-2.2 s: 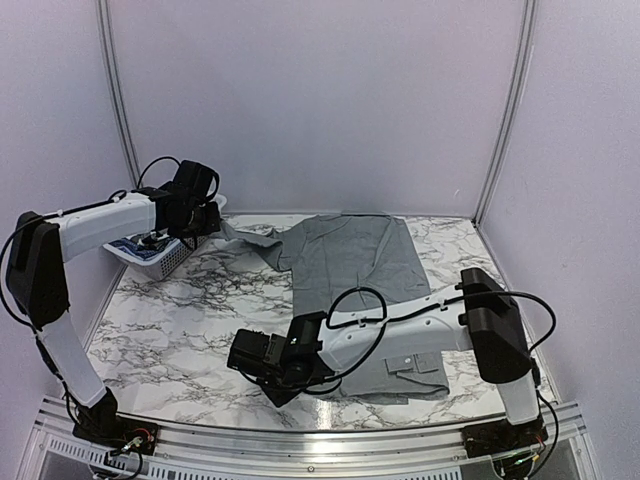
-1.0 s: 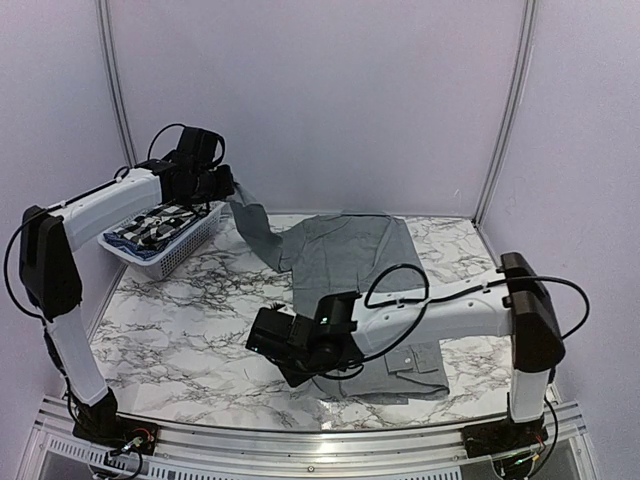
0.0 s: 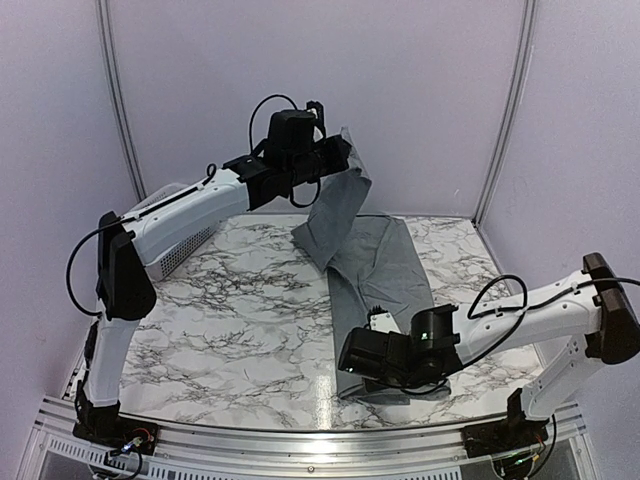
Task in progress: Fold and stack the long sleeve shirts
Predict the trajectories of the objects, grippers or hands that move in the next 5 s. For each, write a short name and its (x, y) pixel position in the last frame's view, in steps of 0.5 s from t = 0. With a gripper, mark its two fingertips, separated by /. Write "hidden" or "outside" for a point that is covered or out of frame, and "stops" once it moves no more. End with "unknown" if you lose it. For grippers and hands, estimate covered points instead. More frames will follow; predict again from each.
grey long sleeve shirt: (374, 291) (378, 290) (381, 290) (383, 298) (385, 304) (384, 311) (384, 310) (383, 304) (384, 310) (382, 309) (380, 305)
robot's left gripper: (347, 152)/(347, 152) (370, 154)/(370, 154) (390, 151)/(390, 151) (398, 174)/(398, 174) (370, 208)/(370, 208) (367, 272)/(367, 272) (349, 281)/(349, 281) (374, 188)/(374, 188) (328, 238)/(328, 238) (320, 228)/(320, 228) (259, 217)/(259, 217)
robot's right gripper: (379, 366)/(379, 366) (382, 371)/(382, 371) (378, 357)/(394, 355) (407, 314)/(424, 316) (418, 295)/(435, 298) (412, 283)/(430, 285) (410, 283)/(429, 285) (413, 267)/(432, 270) (416, 272)/(435, 275) (403, 259)/(423, 262) (390, 258)/(410, 261)

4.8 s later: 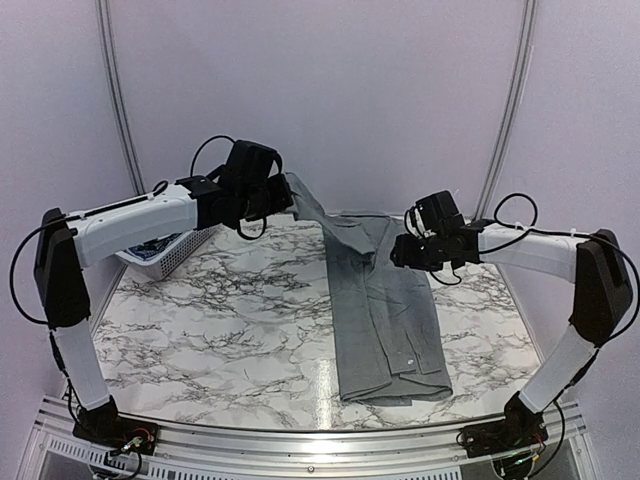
robot's left gripper: (283, 197)/(283, 197) (266, 227)/(266, 227) (345, 181)/(345, 181) (346, 206)/(346, 206) (340, 272)/(340, 272) (362, 304)/(367, 296) (338, 306)/(354, 295) (348, 318)/(363, 318) (348, 322)/(365, 323) (356, 328)/(360, 328) (357, 335)/(357, 335)
robot's right gripper: (392, 256)/(412, 259) (389, 257)/(409, 260) (399, 257)/(419, 260) (423, 250)/(443, 255) (421, 261)/(441, 266) (406, 270)/(426, 273) (397, 293)/(418, 292) (383, 329)/(403, 325) (384, 336)/(404, 333) (383, 337)/(403, 334) (388, 343)/(406, 340)

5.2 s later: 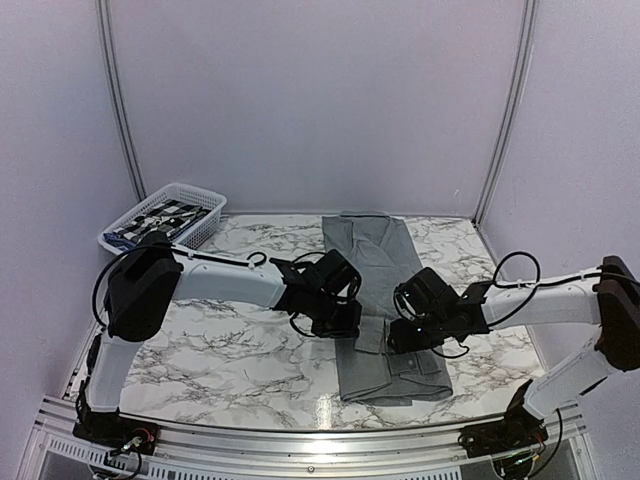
robot's left gripper: (358, 335)/(358, 335) (358, 340)/(358, 340) (352, 352)/(352, 352) (350, 357)/(350, 357) (350, 359)/(350, 359) (349, 360)/(349, 360) (349, 363)/(349, 363) (344, 367)/(345, 367) (331, 341)/(345, 339) (321, 310)/(333, 307) (328, 312)/(335, 311)
robot's right gripper: (389, 342)/(405, 340) (395, 342)/(400, 341) (389, 347)/(402, 345) (388, 361)/(397, 359) (389, 364)/(400, 362) (396, 361)/(396, 361) (396, 362)/(397, 362) (396, 372)/(400, 371) (390, 335)/(411, 333) (415, 300)/(436, 304) (418, 298)/(438, 303)

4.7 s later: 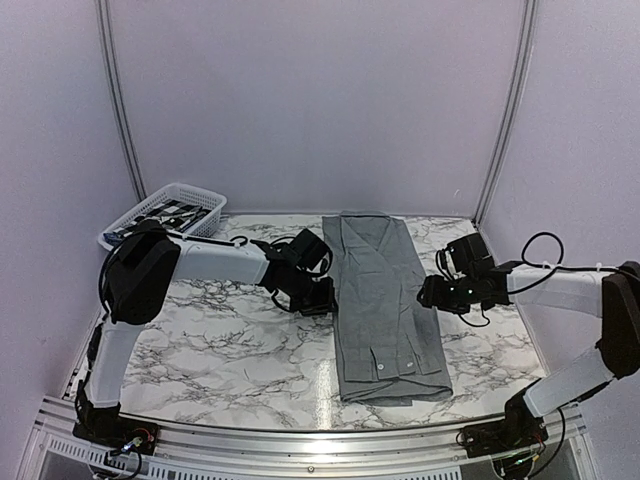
grey long sleeve shirt: (384, 312) (384, 312) (384, 312) (346, 314) (331, 317) (335, 311) (340, 305) stops
robot's left gripper: (327, 312)/(336, 310) (332, 314)/(337, 313) (334, 315)/(334, 315) (296, 308)/(296, 308) (280, 315)/(280, 315) (287, 311)/(287, 311) (292, 305)/(292, 305) (281, 302)/(288, 299) (291, 297)/(297, 295) (288, 321)/(295, 320) (292, 357)/(298, 356)
robot's right gripper: (419, 297)/(439, 301) (418, 299)/(437, 303) (418, 302)/(438, 306) (406, 301)/(425, 304) (387, 279)/(398, 281) (373, 255)/(378, 257) (376, 248)/(382, 249) (342, 232)/(344, 233) (330, 254)/(330, 255) (339, 236)/(340, 237) (369, 310)/(370, 311)

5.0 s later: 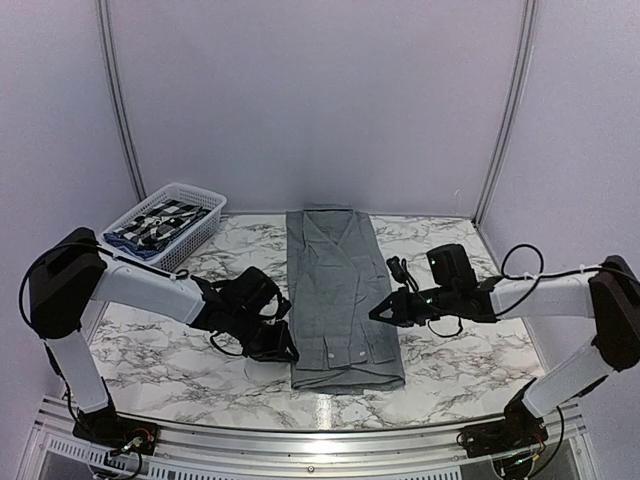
robot's left gripper: (292, 360)/(298, 359) (298, 375)/(303, 374) (301, 369)/(306, 368) (306, 384)/(309, 383) (290, 388)/(295, 388) (266, 360)/(277, 358) (275, 367)/(287, 365) (279, 368)/(290, 366) (283, 373)/(293, 372) (292, 376)/(295, 375) (294, 373)/(294, 373)
robot's right gripper: (370, 315)/(371, 316) (390, 371)/(392, 371) (398, 380)/(400, 380) (400, 361)/(407, 360) (395, 366)/(407, 366) (387, 371)/(402, 372) (379, 369)/(393, 370) (381, 369)/(395, 371) (378, 369)/(389, 371) (381, 371)/(386, 372) (383, 367)/(383, 367)

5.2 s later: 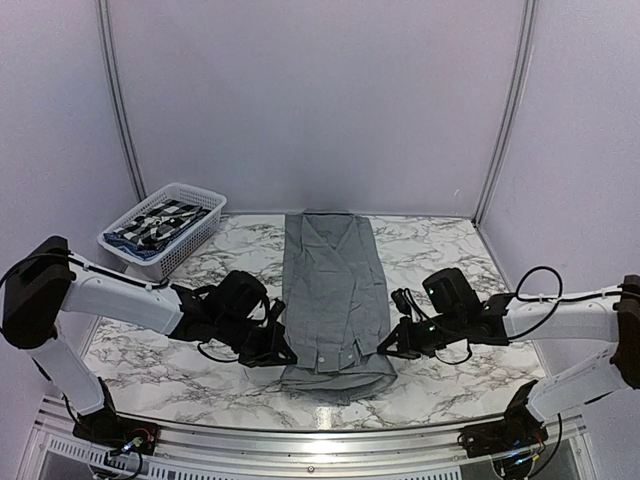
grey long sleeve shirt: (335, 310) (332, 268) (331, 262) (333, 266) (338, 274) stops
robot's left gripper: (295, 360)/(295, 360) (299, 284)/(299, 284) (299, 277)/(299, 277) (298, 298)/(298, 298) (304, 290)/(304, 290) (291, 283)/(307, 270) (278, 266)/(299, 251) (286, 262)/(294, 258) (314, 277)/(317, 276) (297, 278)/(299, 278) (296, 275)/(299, 274)
robot's right gripper: (378, 350)/(378, 350) (370, 287)/(370, 287) (360, 276)/(360, 276) (366, 286)/(366, 286) (372, 291)/(372, 291) (369, 277)/(377, 283) (378, 256)/(394, 265) (374, 277)/(379, 278) (349, 285)/(352, 286) (369, 269)/(375, 271) (374, 255)/(384, 257)

